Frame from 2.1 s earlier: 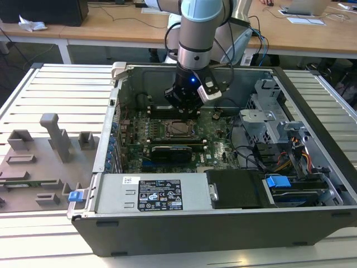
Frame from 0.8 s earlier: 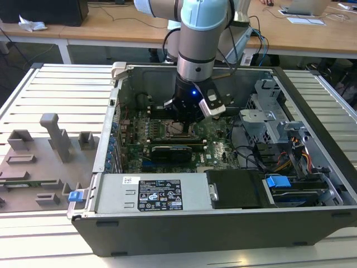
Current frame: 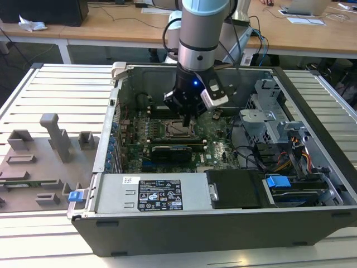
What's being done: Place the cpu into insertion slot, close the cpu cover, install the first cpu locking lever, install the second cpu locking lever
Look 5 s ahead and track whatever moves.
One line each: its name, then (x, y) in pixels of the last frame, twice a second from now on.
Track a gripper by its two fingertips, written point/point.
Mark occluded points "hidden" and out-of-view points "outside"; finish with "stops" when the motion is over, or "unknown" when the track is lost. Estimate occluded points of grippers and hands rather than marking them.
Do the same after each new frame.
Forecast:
gripper: (186, 125)/(186, 125) (187, 122)/(186, 122) (187, 118)/(187, 118) (187, 115)/(187, 115) (187, 115)/(187, 115) (187, 115)/(187, 115) (188, 116)/(187, 116) (188, 117)/(187, 117) (188, 119)/(188, 119) (188, 122)/(188, 122) (189, 125)/(189, 125)

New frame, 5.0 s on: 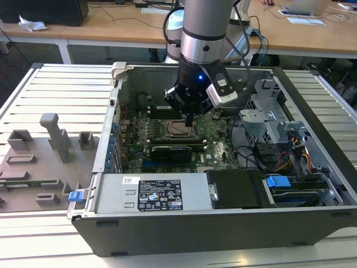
gripper: (189, 125)/(189, 125) (189, 128)/(189, 128) (189, 130)/(189, 130) (189, 133)/(189, 133) (189, 131)/(188, 131) (187, 127)/(187, 127) (187, 129)/(186, 129) (186, 132)/(186, 132) (186, 133)/(186, 133) (186, 135)/(186, 135) (186, 137)/(185, 137)

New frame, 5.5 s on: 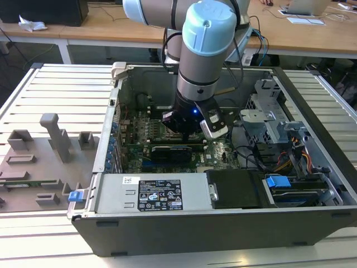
gripper: (185, 139)/(185, 139) (185, 141)/(185, 141) (183, 141)/(183, 141) (181, 141)/(181, 141) (177, 140)/(176, 140) (169, 137)/(169, 137) (164, 135)/(164, 135) (164, 128)/(164, 128) (165, 123)/(164, 123) (165, 125)/(165, 125) (177, 125)/(177, 125)

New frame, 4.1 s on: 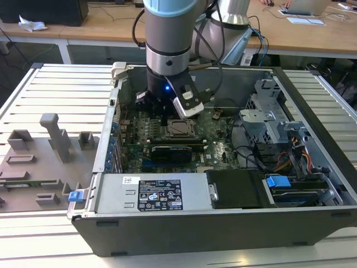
gripper: (165, 124)/(164, 124) (167, 125)/(167, 125) (177, 125)/(177, 125) (176, 129)/(175, 129) (169, 133)/(169, 133) (165, 136)/(165, 136) (165, 139)/(164, 139) (164, 139)/(164, 139) (164, 138)/(164, 138) (164, 137)/(164, 137) (164, 134)/(164, 134)

